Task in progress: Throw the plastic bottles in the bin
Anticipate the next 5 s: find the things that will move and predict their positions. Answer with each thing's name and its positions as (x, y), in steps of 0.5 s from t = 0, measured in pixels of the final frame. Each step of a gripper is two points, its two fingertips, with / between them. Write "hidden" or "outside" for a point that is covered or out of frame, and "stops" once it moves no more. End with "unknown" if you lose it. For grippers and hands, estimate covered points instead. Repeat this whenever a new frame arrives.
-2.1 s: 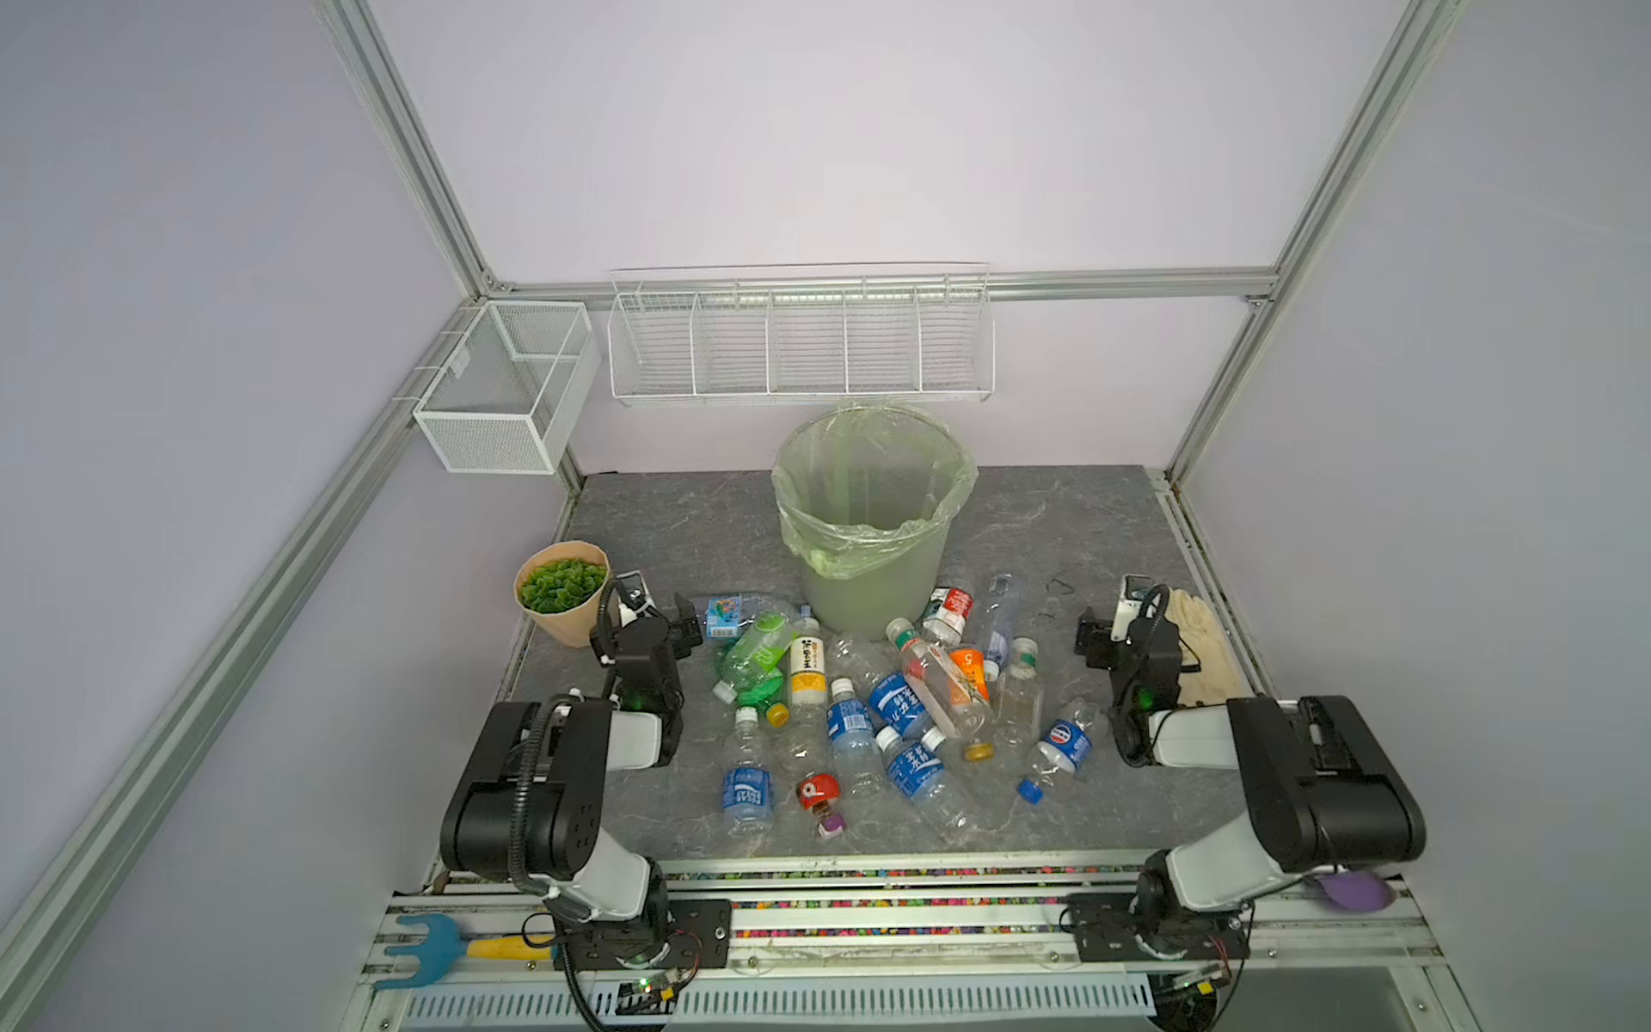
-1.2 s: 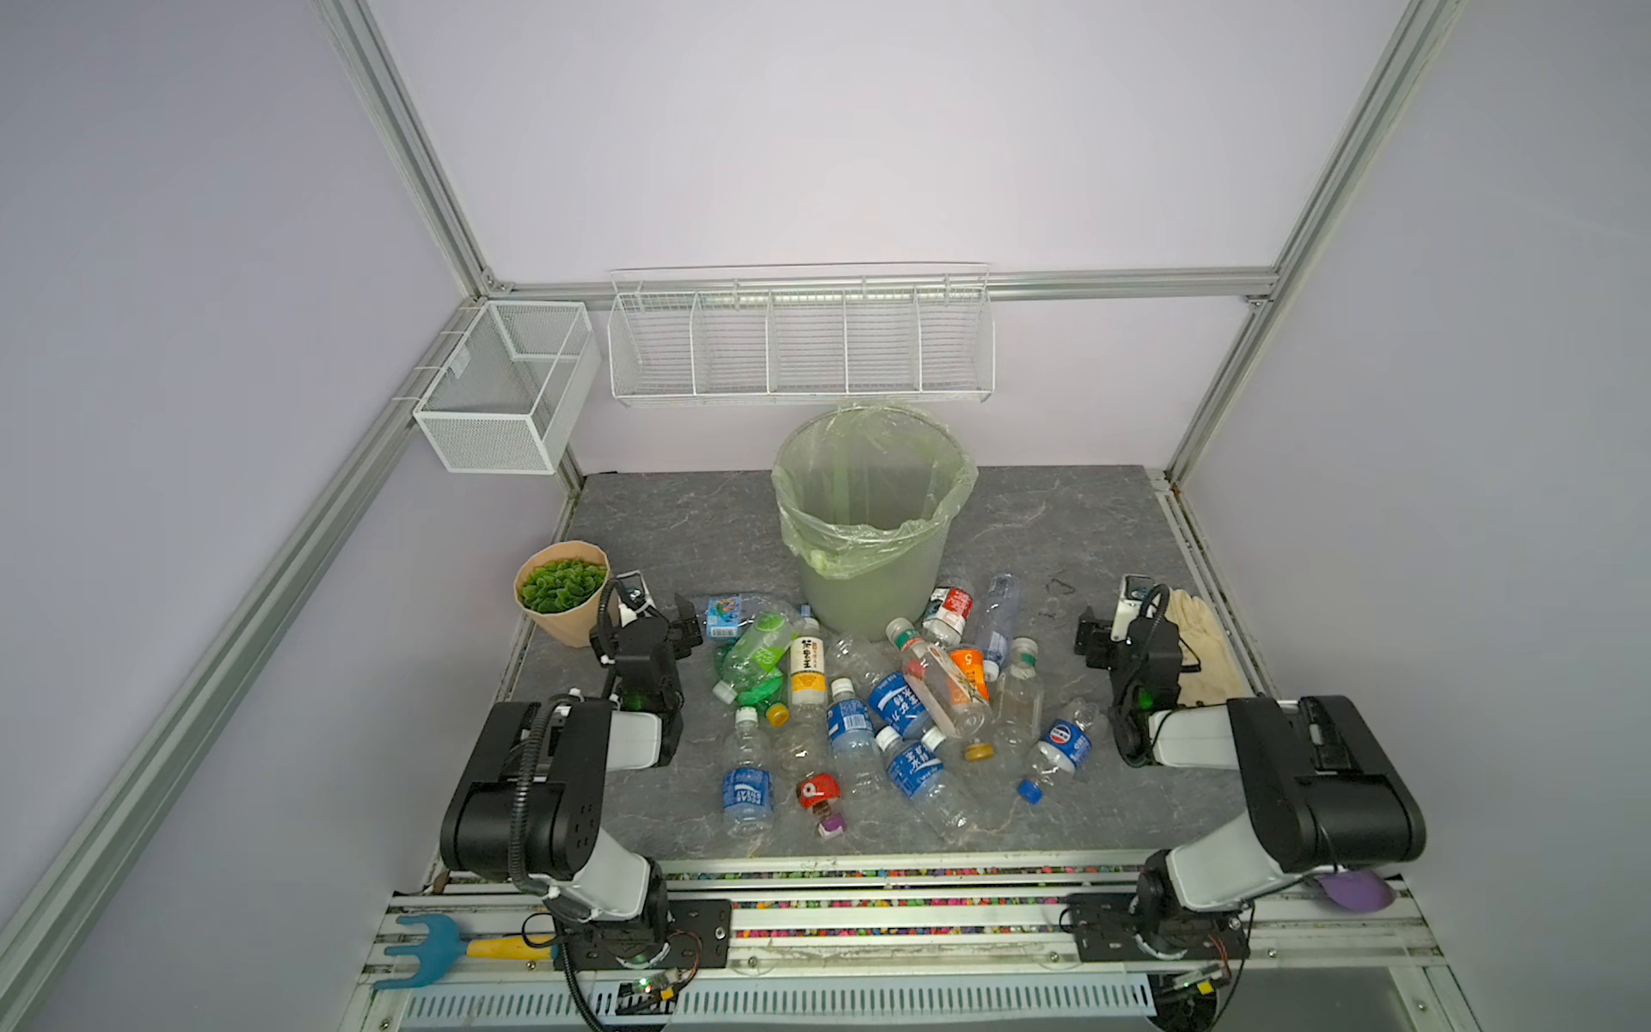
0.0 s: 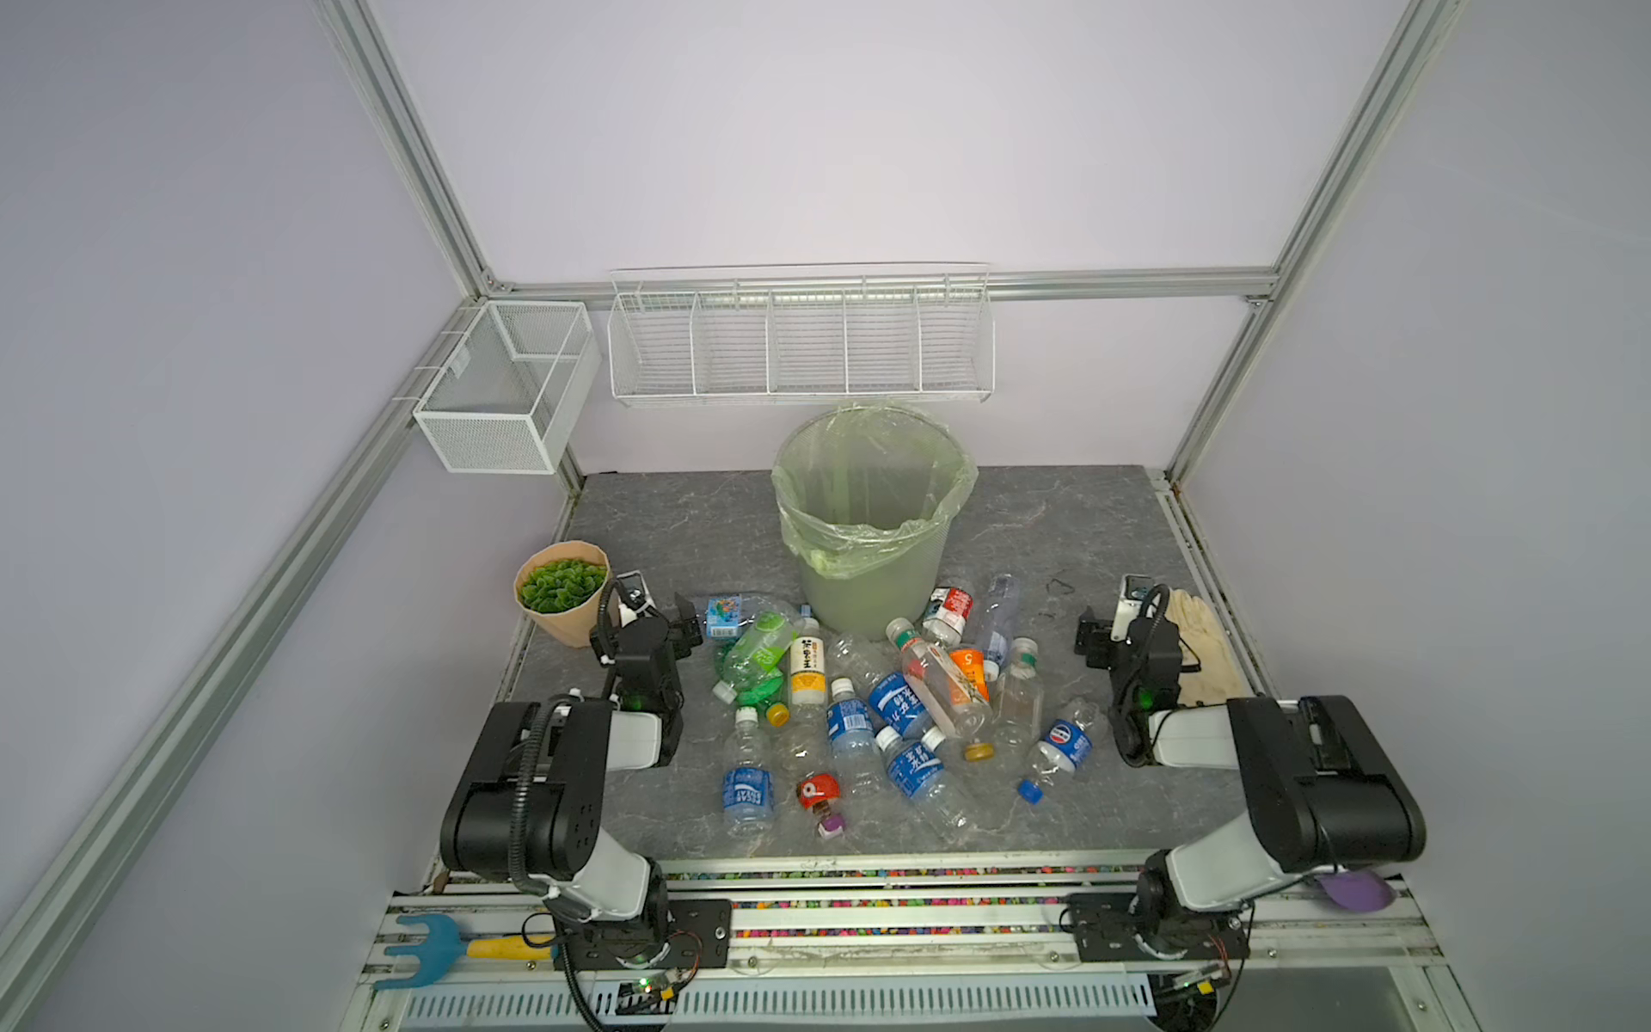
robot's left gripper: (611, 615)/(676, 598) (611, 615)/(676, 598) (611, 615)/(676, 598) (611, 615)/(676, 598) (611, 615)/(676, 598) (611, 615)/(677, 598) (589, 573)/(658, 551) (669, 554)/(744, 543) (714, 634)/(782, 626) (716, 653)/(781, 642) (712, 668)/(776, 653)
robot's right gripper: (1088, 609)/(1147, 616) (1088, 609)/(1147, 616) (1089, 609)/(1147, 616) (1089, 609)/(1147, 616) (1088, 609)/(1147, 616) (1088, 609)/(1147, 616) (1089, 595)/(1148, 599) (1079, 587)/(1137, 605) (1012, 685)/(1074, 671) (946, 741)/(1003, 699) (913, 789)/(960, 746)

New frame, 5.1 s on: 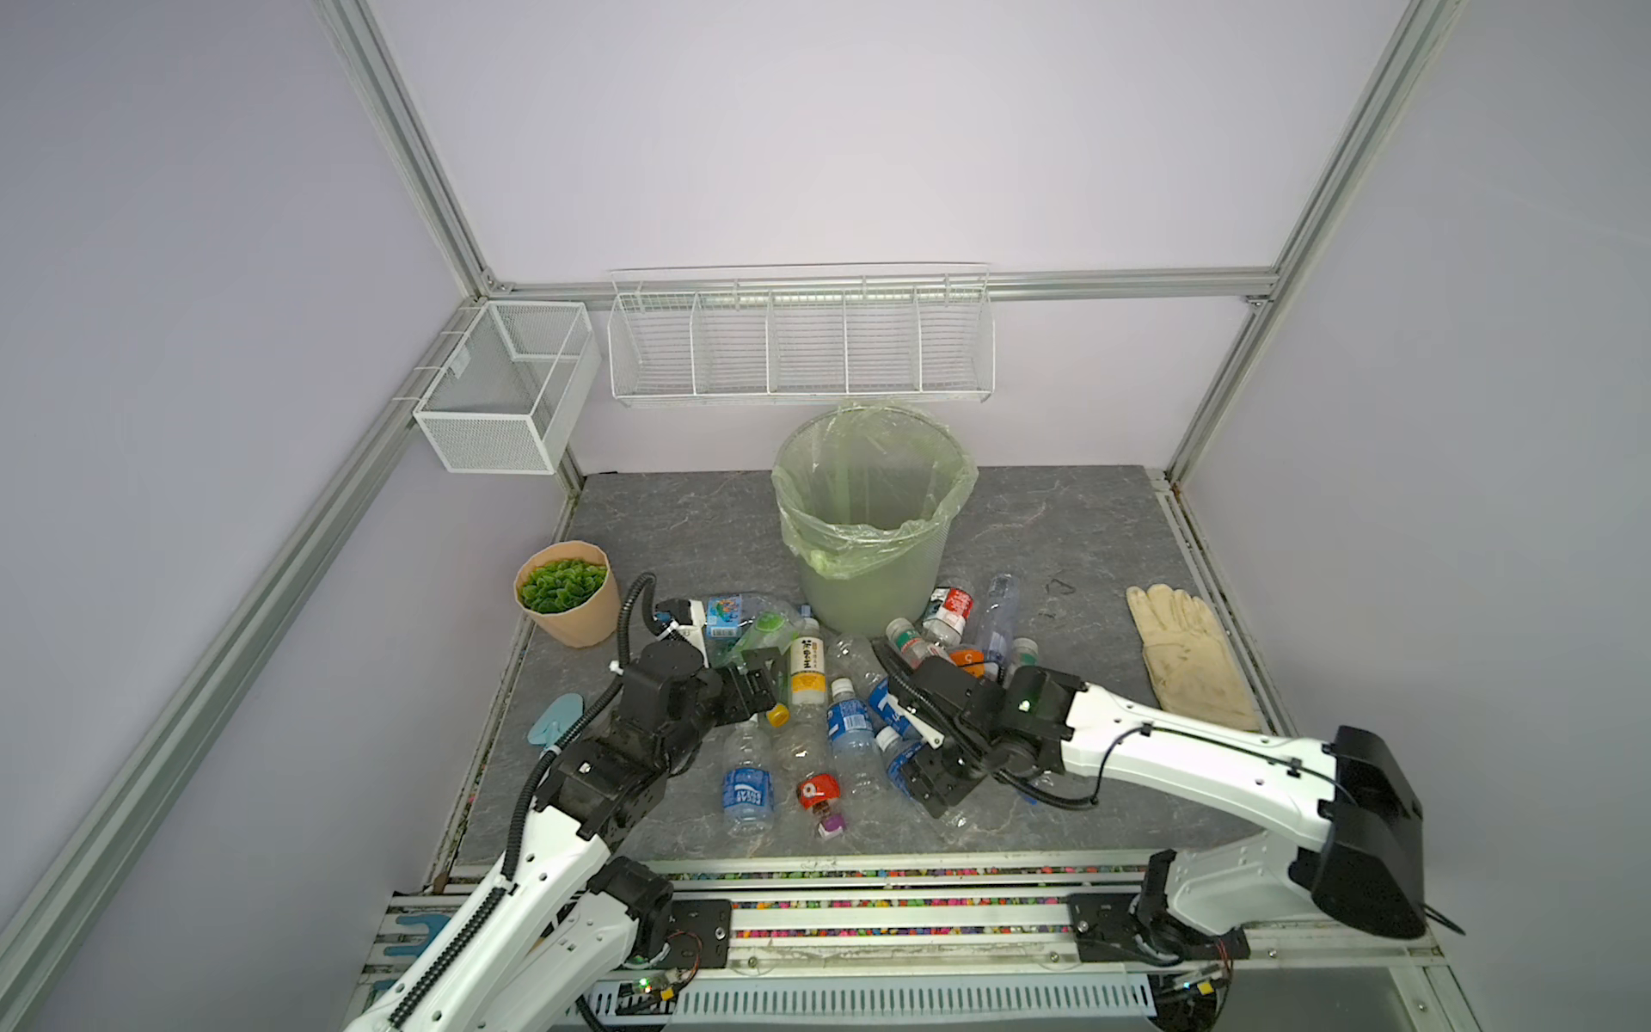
clear bottle with blue label and white cap: (926, 782) (926, 783) (926, 787) (928, 784) (934, 755) (954, 667) (971, 543) (936, 474) (893, 427) (869, 506) hidden
robot's left gripper: (712, 669)/(776, 654) (710, 674)/(774, 657) (706, 677)/(770, 660) (704, 679)/(768, 661) (704, 679)/(768, 660) (705, 679)/(769, 659) (708, 679)/(769, 659) (709, 679)/(771, 660) (709, 679)/(771, 660) (705, 687)/(766, 668) (699, 715)/(762, 692)
robot's right gripper: (911, 790)/(955, 751) (906, 800)/(949, 765) (913, 800)/(949, 771) (918, 794)/(946, 772) (922, 777)/(949, 754) (943, 696)/(971, 670) (957, 560)/(994, 539) (922, 489)/(957, 475) (875, 434)/(913, 422) (891, 453)/(946, 440) (930, 509)/(984, 486)

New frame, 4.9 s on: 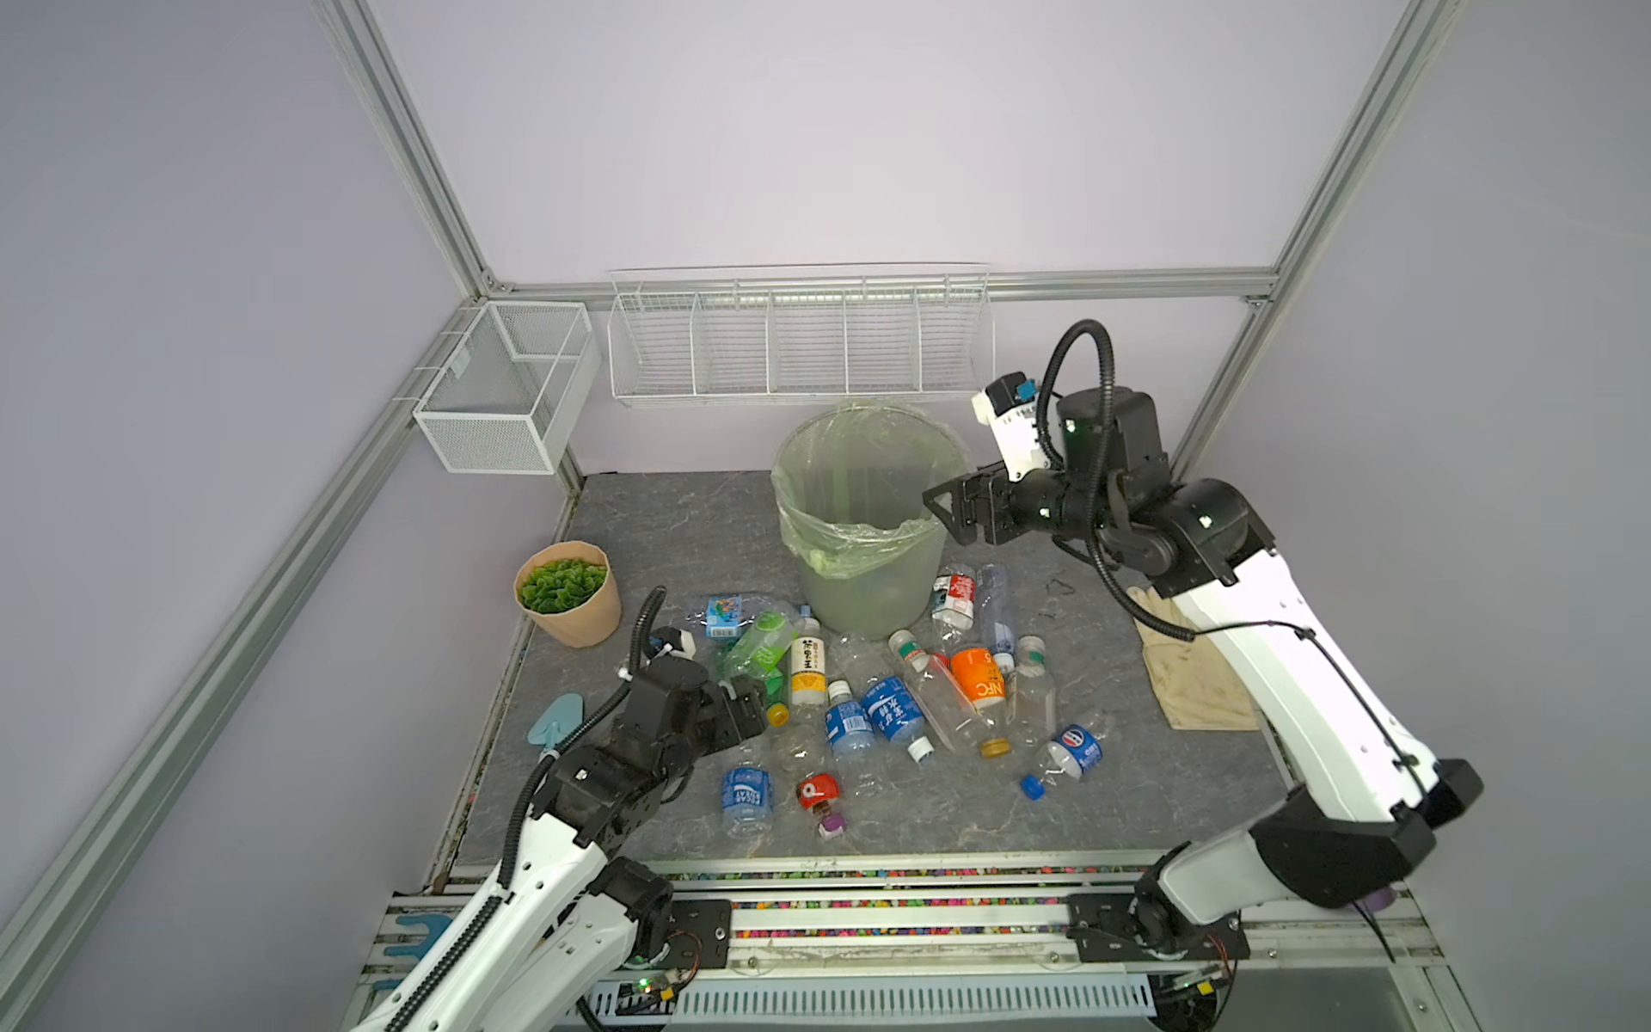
clear bottle with blue label and white cap: (746, 779) (746, 779) (746, 779) (741, 781) (734, 780) (725, 749) (722, 667) (739, 536) (775, 444) (811, 420) (853, 424)
robot's left gripper: (699, 710)/(762, 688) (702, 750)/(760, 725) (709, 780)/(763, 752) (714, 787)/(763, 762) (727, 780)/(753, 766) (716, 774)/(741, 759) (705, 674)/(732, 660) (731, 537)/(761, 527) (769, 437)/(800, 430) (806, 416)/(836, 412) (836, 412)/(865, 407)
robot's right gripper: (926, 497)/(980, 476) (953, 555)/(1005, 529) (955, 606)/(1005, 584) (957, 620)/(1008, 600) (958, 624)/(1009, 604) (964, 621)/(1016, 601) (979, 633)/(1032, 614) (990, 642)/(1045, 625) (986, 658)/(1039, 641) stops

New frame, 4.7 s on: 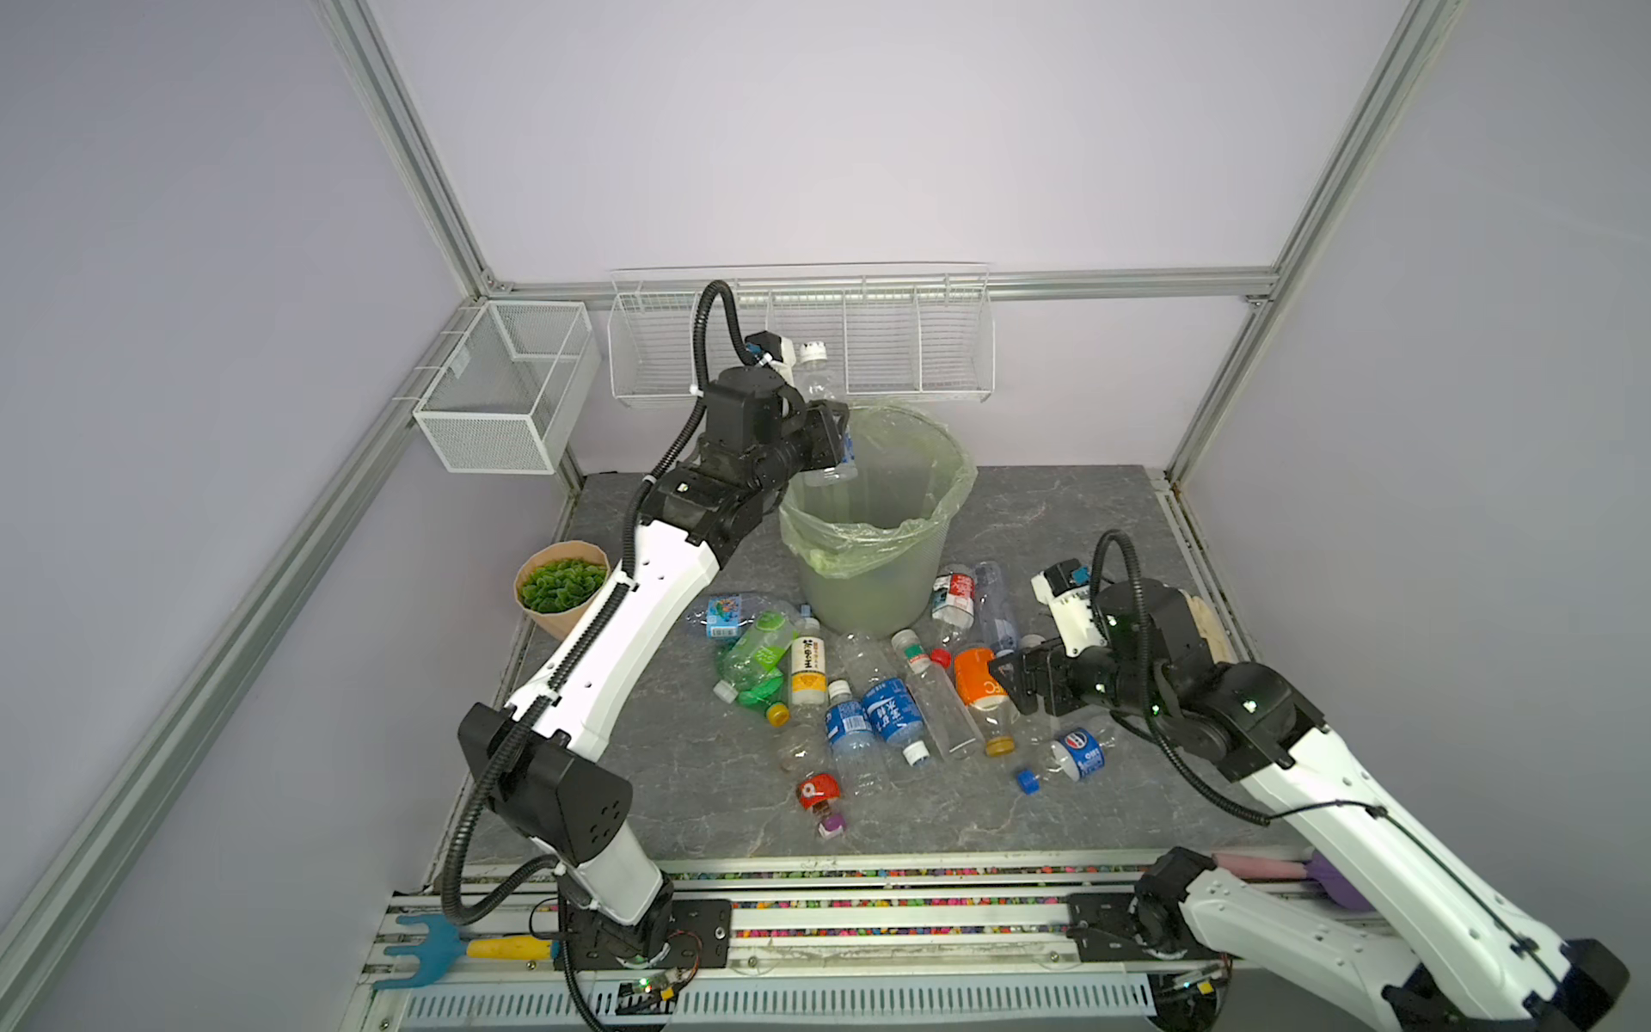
clear bottle with blue label and white cap: (823, 413) (880, 433) hidden hidden hidden hidden hidden hidden hidden hidden hidden
clear bottle with lime green label: (758, 650) (758, 650) (758, 650) (758, 650) (758, 650) (758, 650) (762, 647) (768, 641) (771, 637) (766, 620) (750, 567)
robot's left gripper: (817, 416)/(847, 411) (845, 398)/(904, 394) (832, 433)/(899, 439) (758, 531)/(825, 536) (721, 609)/(781, 602) (734, 644)/(788, 637) (742, 642)/(793, 637) (748, 649)/(796, 646) (760, 649)/(792, 648) (754, 631)/(785, 629) (736, 576)/(768, 574)

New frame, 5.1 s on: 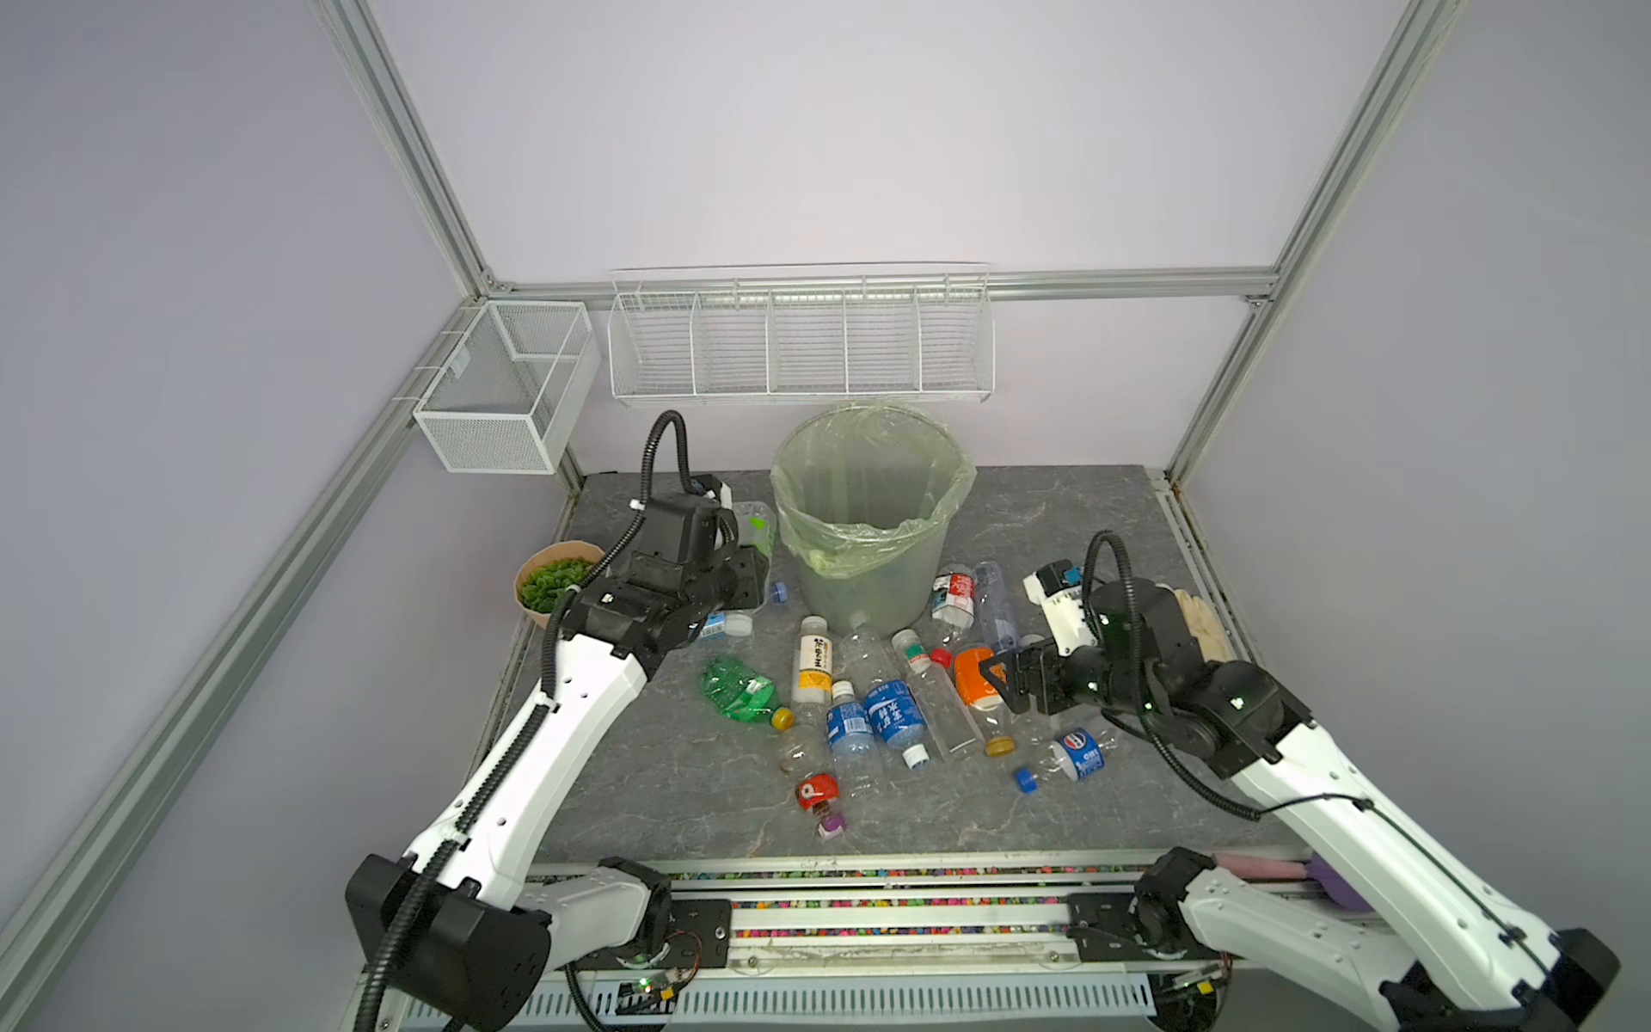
clear bottle with lime green label: (748, 560) (736, 487) (759, 453) (799, 424) (849, 424) hidden hidden hidden hidden hidden hidden
robot's left gripper: (733, 566)/(765, 564) (722, 490)/(755, 488) (749, 454)/(780, 452) (788, 422)/(818, 420) (845, 419)/(874, 419) (838, 420)/(901, 424) (766, 454)/(827, 448) (676, 536)/(726, 510) (681, 571)/(730, 552) (700, 563)/(752, 568) (707, 587)/(753, 609)

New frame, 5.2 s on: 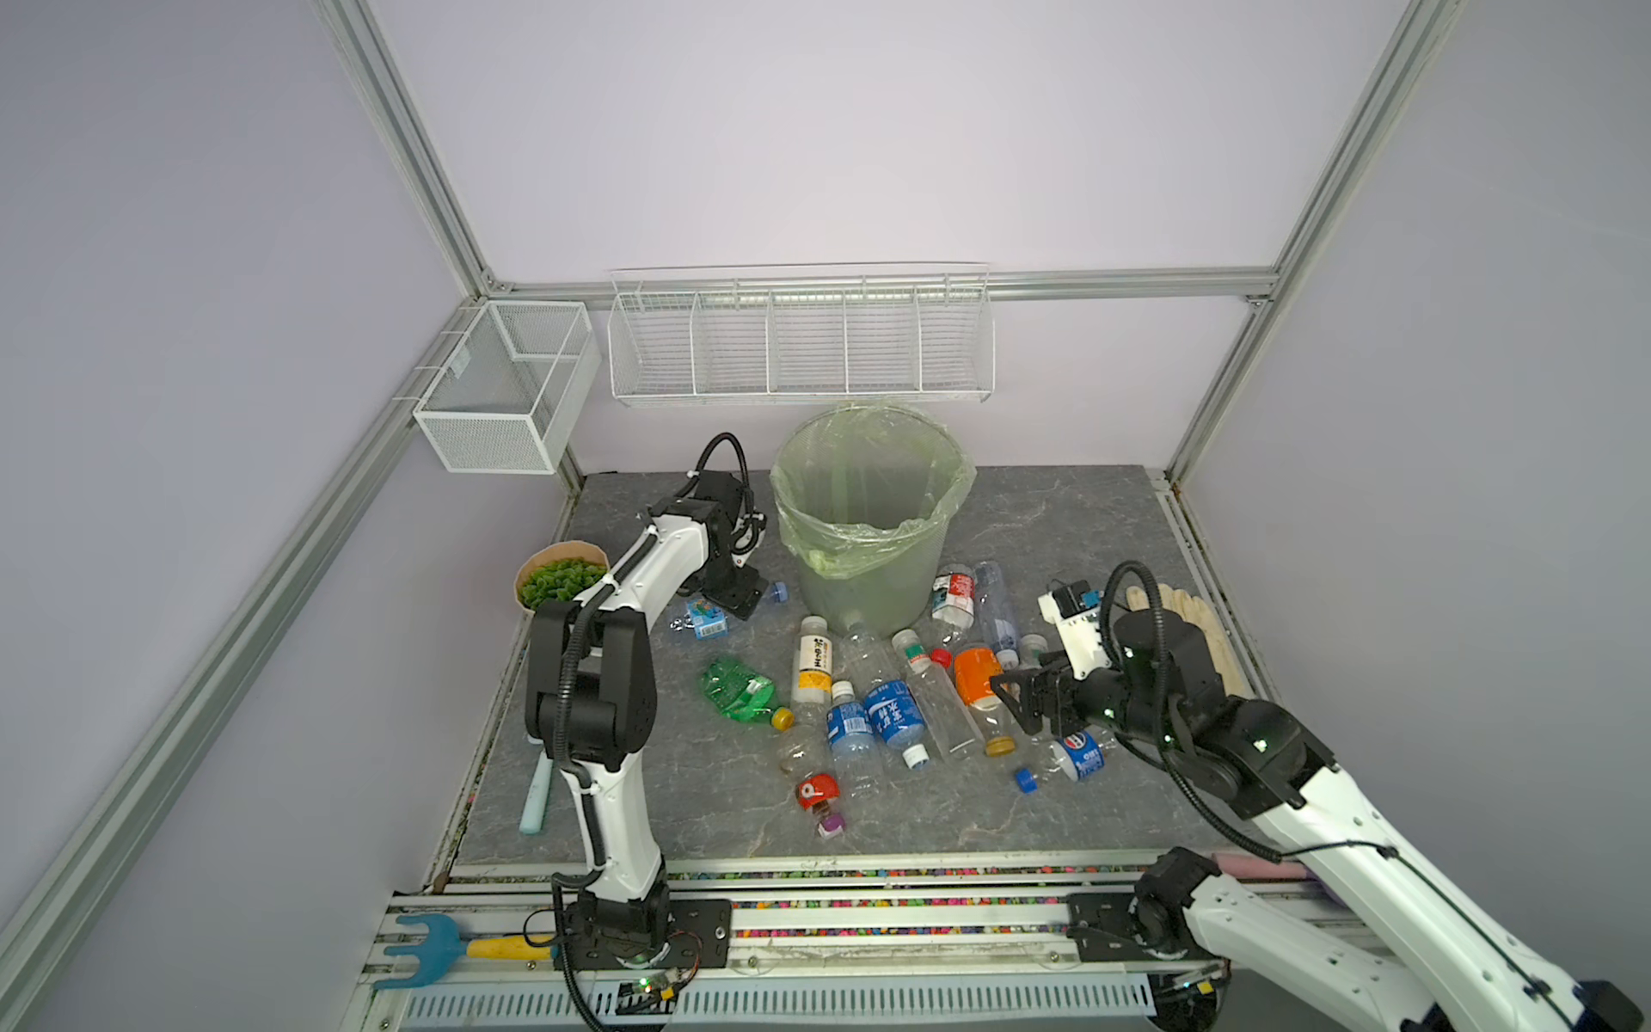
clear bottle with light blue label and blue cap: (725, 611) (725, 611) (724, 612) (716, 614) (712, 604) (700, 539) (691, 472) (724, 440) (756, 408) (793, 402) (818, 410)
robot's left gripper: (709, 587)/(754, 611) (711, 595)/(754, 621) (708, 598)/(750, 624) (714, 606)/(742, 623) (713, 595)/(734, 607) (696, 534)/(719, 543) (683, 472)/(710, 478) (697, 413)/(723, 417) (751, 392)/(772, 396) (797, 398)/(817, 401) (834, 416)/(854, 419)

